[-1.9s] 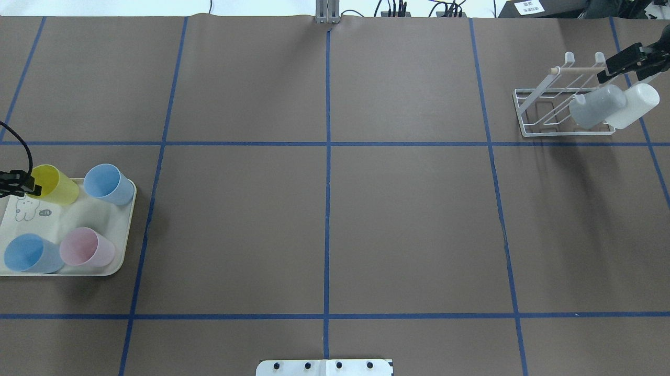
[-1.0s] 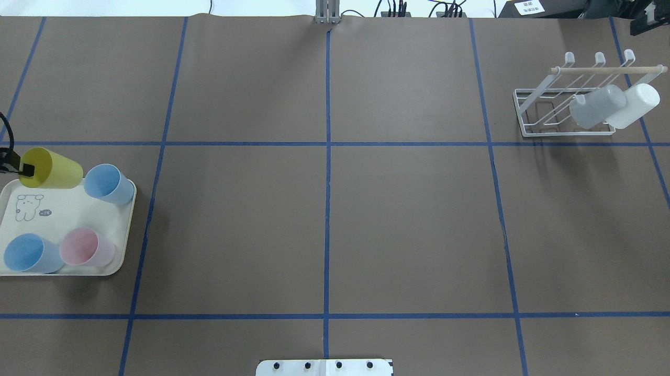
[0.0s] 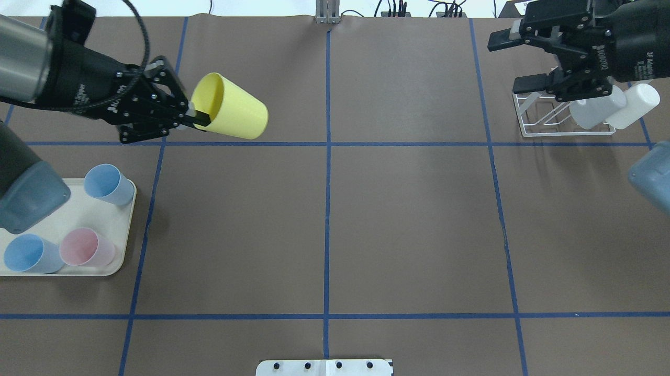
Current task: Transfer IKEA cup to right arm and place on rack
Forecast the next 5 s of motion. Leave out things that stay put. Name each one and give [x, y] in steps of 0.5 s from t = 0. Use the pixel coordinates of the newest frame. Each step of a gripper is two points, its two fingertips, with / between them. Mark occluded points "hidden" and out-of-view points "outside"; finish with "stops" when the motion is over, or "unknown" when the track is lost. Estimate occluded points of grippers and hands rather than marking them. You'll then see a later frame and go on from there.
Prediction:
yellow cup: [230, 108] [329, 119] [362, 106] [373, 94] [376, 97] [378, 100] [379, 103] [381, 105] [388, 105] [406, 104] [449, 95]
robot's left gripper: [206, 122]/[206, 121] [311, 147]/[312, 146] [345, 144]/[345, 142] [349, 131]/[350, 129] [357, 136]/[357, 134] [357, 140]/[357, 138] [357, 141]/[357, 139] [356, 150]/[357, 131] [311, 164]/[314, 89] [230, 144]/[243, 98] [132, 95]/[162, 63]
robot's right gripper: [492, 44]/[516, 83] [449, 87]/[463, 123] [407, 92]/[412, 132] [398, 80]/[393, 126] [394, 74]/[384, 124] [396, 72]/[381, 122] [395, 73]/[381, 119] [397, 81]/[383, 118] [401, 81]/[388, 117] [420, 82]/[414, 109] [442, 86]/[452, 101]

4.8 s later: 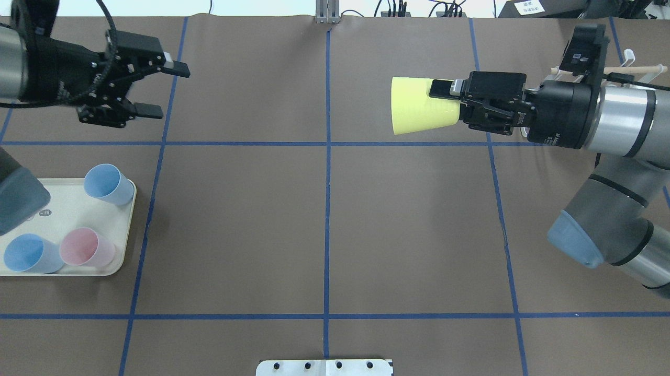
yellow cup: [425, 104] [489, 80] [530, 72] [555, 80] [576, 92] [596, 103] [598, 102] [593, 97] [585, 99] [571, 111] [571, 111]
robot's left gripper: [165, 111]/[189, 73] [80, 92]/[120, 73] [15, 135]/[62, 129] outside/[46, 143] outside/[46, 144] outside/[46, 144] outside/[46, 144] outside/[47, 143] outside/[46, 142] outside/[29, 158] outside
robot's right gripper: [431, 88]/[435, 107] [483, 69]/[499, 80] [540, 60]/[562, 66] [582, 93]/[607, 90] [592, 103]/[618, 98] [594, 101]/[619, 95] [593, 96]/[618, 89] [586, 89]/[611, 81] [578, 92]/[607, 83] [573, 89]/[608, 80] [570, 79]/[605, 73]

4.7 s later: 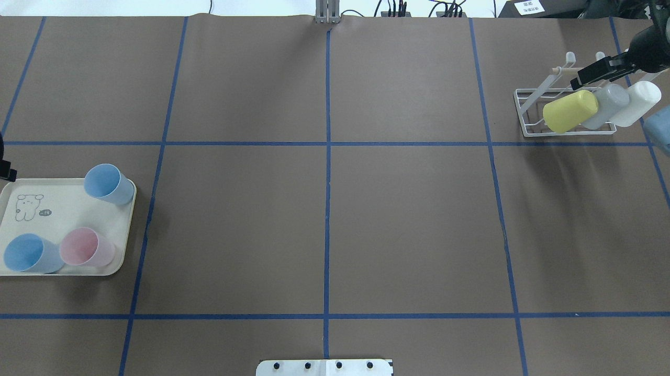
light blue cup: [33, 254] [33, 254] [33, 254] [33, 254] [33, 254] [34, 255] [15, 231] [34, 166] [119, 134] [199, 120] [276, 109]
robot's left gripper: outside/[13, 176] outside/[7, 229] outside/[30, 254] outside/[33, 257] outside/[33, 257] [16, 255]/[20, 255] outside [0, 171]/[2, 170] [129, 143]/[131, 142] [264, 168]/[266, 166] [319, 152]/[320, 150]
robot's right gripper: [573, 87]/[607, 78] [566, 72]/[603, 68] [567, 70]/[606, 69] [587, 95]/[627, 94] [590, 99]/[630, 98] [590, 100]/[629, 98] [589, 99]/[628, 98] [593, 104]/[634, 104] [579, 111]/[621, 118] [510, 120]/[546, 140] [466, 125]/[491, 151]

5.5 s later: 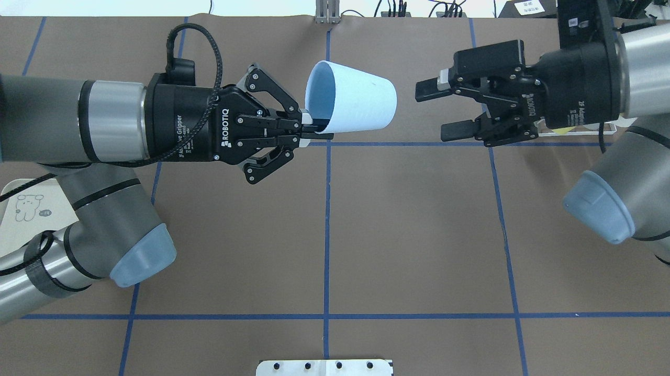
light blue cup: [352, 98] [344, 96] [337, 94] [333, 95] [333, 99] [334, 104] [333, 106] [332, 107] [337, 107] [369, 101] [442, 75]
robot's left gripper: [331, 127]/[332, 125] [312, 114]/[312, 111] [319, 124]/[319, 121] [324, 134]/[323, 130] [323, 137]/[322, 134] [323, 142]/[322, 139] [325, 145]/[324, 142] [324, 148]/[323, 143] [310, 177]/[288, 106] [248, 161]/[237, 99] [193, 134]/[204, 89]
robot's right gripper: [405, 87]/[429, 128] [359, 58]/[378, 115] [356, 38]/[367, 100] [349, 42]/[359, 104] [349, 51]/[358, 109] [349, 53]/[358, 110] [347, 58]/[356, 111] [343, 65]/[350, 105] [345, 63]/[352, 102] [376, 64]/[382, 95] [447, 43]/[458, 61]

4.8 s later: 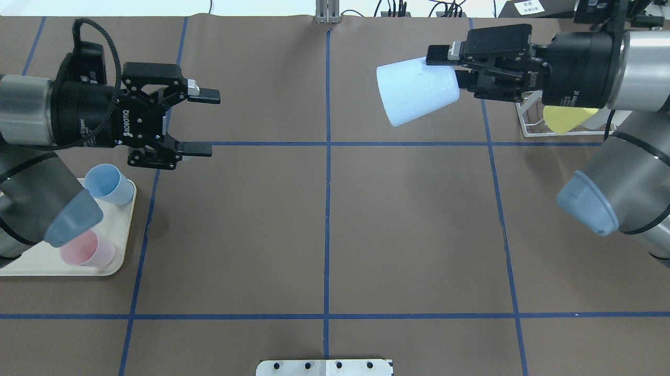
light blue cup: [418, 90] [481, 52] [536, 38] [568, 30] [580, 25] [591, 20] [585, 32] [577, 42] [571, 55] [562, 72] [561, 71]
robot's left gripper: [216, 149]/[222, 100] [156, 118]/[173, 81] [123, 118]/[144, 89] [86, 108]/[113, 89] [48, 91]/[81, 83] outside/[46, 78] outside/[32, 88] outside/[31, 90] outside/[34, 130] [17, 195]/[63, 197] [34, 231]/[78, 236]
robot's right gripper: [423, 58]/[431, 79] [481, 23]/[500, 34] [533, 15]/[560, 17] [568, 11]/[598, 9] [584, 5]/[614, 3] [583, 4]/[612, 3] [575, 17]/[603, 16] [566, 27]/[594, 26] [561, 37]/[589, 35] [553, 38]/[593, 35] [549, 33]/[589, 30]

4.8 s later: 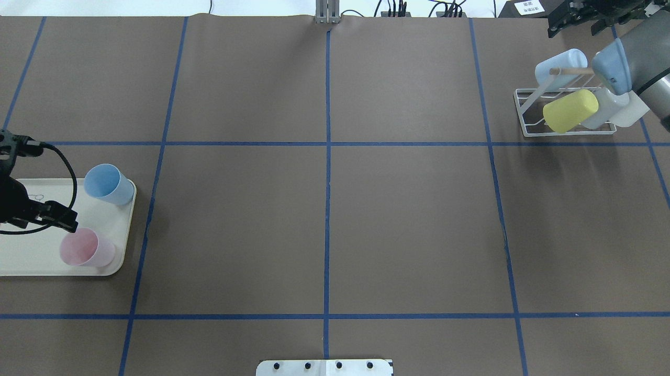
pink cup: [87, 249] [87, 249] [87, 249] [88, 257] [83, 225] [111, 189] [174, 174] [244, 168] [276, 132] [265, 134] [254, 137]
robot's left gripper: [28, 221]/[73, 225] [38, 237]/[81, 243] [44, 246]/[80, 250] [68, 263]/[73, 263] [57, 229]/[58, 229] [90, 196]/[91, 196] [150, 184]/[151, 183] [228, 189]/[230, 188] [261, 156]/[261, 154] [250, 130]/[250, 128] [232, 168]/[232, 166]
robot's right gripper: [550, 35]/[590, 33] [547, 28]/[587, 26] [547, 24]/[587, 22] [547, 20]/[587, 20] [543, 3]/[583, 5] [511, 2]/[551, 15] [438, 42]/[480, 62] [352, 91]/[395, 116] [300, 121]/[337, 149] [309, 135]/[336, 161] [300, 130]/[323, 160]

